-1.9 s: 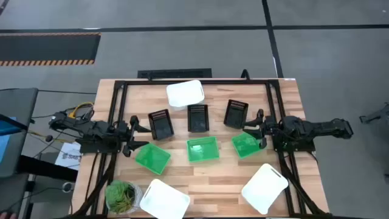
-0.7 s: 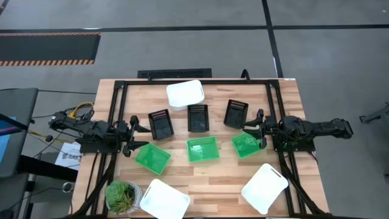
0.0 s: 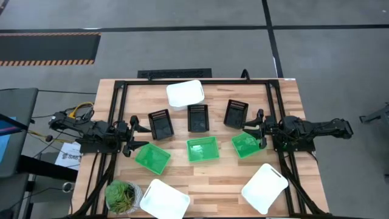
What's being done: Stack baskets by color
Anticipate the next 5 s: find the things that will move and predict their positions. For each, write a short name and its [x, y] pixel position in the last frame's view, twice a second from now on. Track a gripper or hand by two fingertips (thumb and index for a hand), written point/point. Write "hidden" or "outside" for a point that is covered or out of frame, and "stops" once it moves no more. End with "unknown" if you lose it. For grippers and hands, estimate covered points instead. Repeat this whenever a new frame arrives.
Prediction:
white plastic basket: [264, 189] [264, 189] [264, 189] [264, 189] [264, 189] [264, 189] [264, 189] [264, 189] [265, 189] [255, 190] [233, 159]
robot's left gripper: [151, 132]/[149, 142] [150, 125]/[150, 134] [150, 123]/[150, 131] [147, 116]/[149, 123] stops
robot's right gripper: [242, 129]/[242, 123] [244, 127]/[243, 123] [244, 120]/[244, 117] [246, 118]/[246, 115] [251, 111]/[252, 106] [246, 141]/[247, 136] [247, 167]/[247, 161] [255, 179]/[253, 173] [259, 178]/[257, 171] [254, 176]/[254, 175] [245, 176]/[245, 176]

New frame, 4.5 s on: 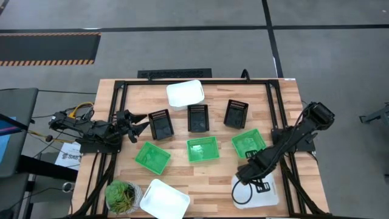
white plastic basket: [255, 190] [233, 159] [211, 127] [188, 96] [184, 92] [181, 87] [186, 88] [188, 89] stops
human hand: outside outside outside outside outside [210, 218]/[202, 206] [211, 217]/[206, 202] [213, 216]/[206, 200] stops
robot's right gripper: [254, 176]/[254, 175] [245, 176]/[245, 176] [220, 140]/[220, 140] [199, 80]/[199, 80] [189, 65]/[189, 65] [185, 75]/[185, 75] [190, 76]/[190, 76] stops

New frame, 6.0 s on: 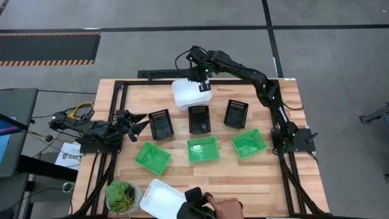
robot's right gripper: [195, 79]/[194, 76] [194, 78]/[193, 72] [193, 87]/[192, 81] [194, 99]/[193, 93] [191, 101]/[190, 96] [191, 101]/[190, 96] [190, 101]/[189, 97] [190, 106]/[189, 101] stops

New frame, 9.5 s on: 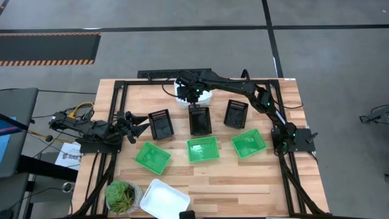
white plastic basket: [165, 201] [165, 201] [165, 201] [165, 201] [165, 201] [165, 201] [166, 197] [167, 182] [169, 166] [175, 139] [189, 100]
green plastic basket: [153, 158] [153, 158] [153, 158] [153, 158] [153, 158] [153, 158] [153, 157] [152, 154] [152, 151] stops
robot's right gripper: [188, 100]/[187, 98] [190, 107]/[190, 105] [187, 152]/[186, 149] [182, 184]/[179, 183] [171, 184]/[166, 184] [176, 182]/[168, 186] [177, 186]/[169, 191] [175, 186]/[173, 187] [175, 186]/[175, 186] [180, 143]/[180, 143] [192, 102]/[192, 102]

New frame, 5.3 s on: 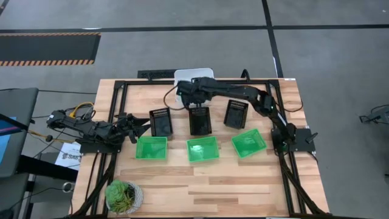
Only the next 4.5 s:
black plastic basket: [236, 114] [236, 114] [236, 114] [236, 114] [236, 114] [236, 114] [236, 114] [236, 114] [238, 110] [232, 100]
robot's right gripper: [197, 98]/[197, 98] [197, 100]/[197, 100] [198, 103]/[198, 102] [200, 104]/[198, 97] [209, 95]/[211, 87] [232, 97]/[240, 92] [223, 111]/[230, 109] [223, 114]/[230, 112] [227, 113]/[227, 113] [225, 103]/[225, 103]

